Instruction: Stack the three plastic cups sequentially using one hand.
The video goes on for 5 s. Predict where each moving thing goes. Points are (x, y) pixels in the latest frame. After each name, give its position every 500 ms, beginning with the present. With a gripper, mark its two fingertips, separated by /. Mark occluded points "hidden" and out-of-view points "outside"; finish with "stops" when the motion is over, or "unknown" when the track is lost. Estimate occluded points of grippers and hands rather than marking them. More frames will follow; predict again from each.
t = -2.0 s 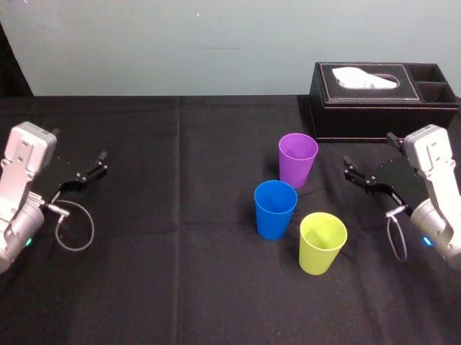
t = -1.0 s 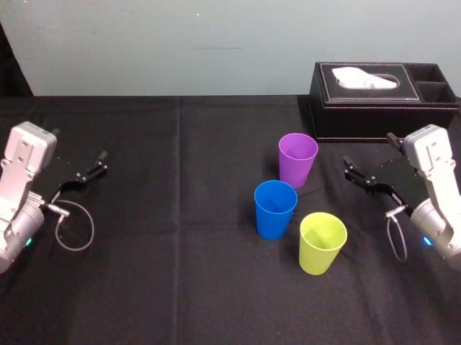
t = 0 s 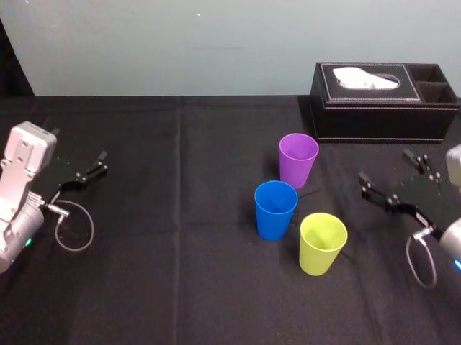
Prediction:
lime green plastic cup: (322, 243) (322, 243) (322, 243) (322, 243) (322, 243) (322, 243) (322, 243) (322, 243) (322, 243) (322, 243) (331, 226)
robot's right gripper: (362, 176)/(402, 155) (374, 220)/(411, 196) (361, 272)/(389, 235) (342, 280)/(369, 242) (327, 274)/(354, 240) (312, 264)/(340, 231) (307, 259)/(335, 228) (302, 257)/(329, 225) (299, 254)/(327, 223) (302, 249)/(323, 226) (307, 240)/(328, 217)

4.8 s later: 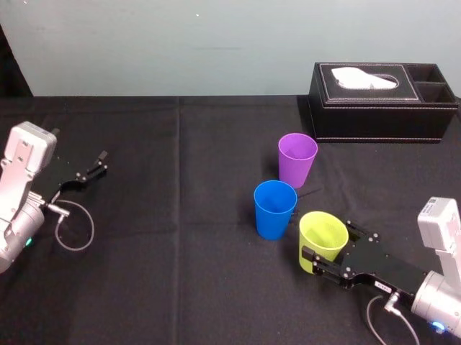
lime green plastic cup: (322, 242) (344, 203) (347, 146) (331, 130) (311, 123) (309, 119) (309, 121) (309, 123) (306, 124) (304, 125) (303, 128)
robot's right gripper: (303, 249)/(323, 225) (324, 208)/(348, 185) (331, 142)/(357, 125) (308, 131)/(333, 117) (292, 123)/(318, 110) (290, 117)/(316, 104) (289, 122)/(315, 109) (290, 123)/(316, 110) (287, 125)/(312, 112) (286, 123)/(311, 111) (286, 127)/(311, 114)

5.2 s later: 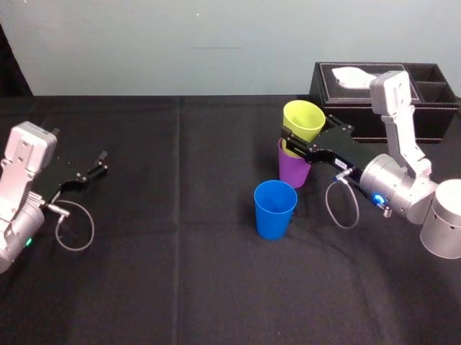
lime green plastic cup: (302, 130) (299, 134) (297, 155) stops
robot's right gripper: (284, 129)/(309, 117) (281, 134)/(305, 122) (277, 136)/(310, 120) (283, 143)/(316, 122) (307, 202)/(337, 178) (297, 243)/(323, 212) (283, 243)/(309, 212) (273, 239)/(300, 208) (267, 229)/(295, 201) (263, 224)/(292, 197) (260, 220)/(289, 193)

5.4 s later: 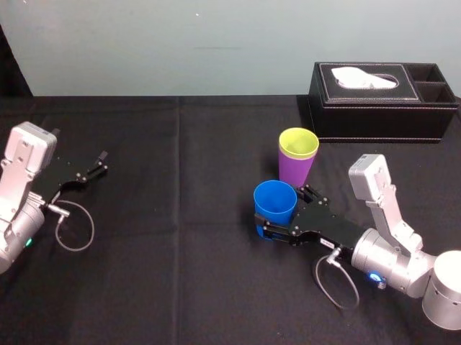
blue plastic cup: (275, 209) (275, 209) (275, 208) (276, 204) (283, 159) (297, 116) (304, 110) (307, 112) (305, 119) (304, 126) (303, 131)
robot's right gripper: (256, 215)/(284, 189) (251, 213)/(280, 187) (253, 211)/(278, 189) (255, 207)/(276, 188) (259, 166)/(282, 145) (275, 112)/(299, 94) (284, 105)/(309, 90) (285, 110)/(310, 95) (283, 118)/(307, 103) (284, 124)/(308, 109) (284, 131)/(308, 116)

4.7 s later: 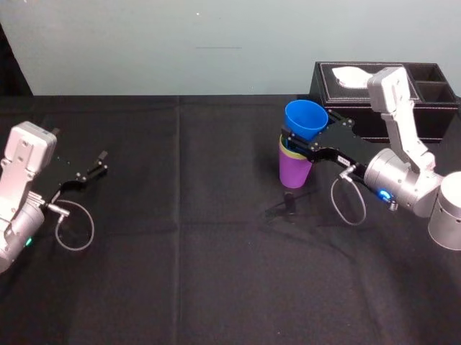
blue plastic cup: (303, 129) (303, 132) (299, 149) stops
robot's right gripper: (284, 129)/(308, 114) (284, 131)/(308, 116) (280, 133)/(313, 113) (292, 130)/(327, 109) (330, 130)/(372, 119) (351, 143)/(393, 137) stops

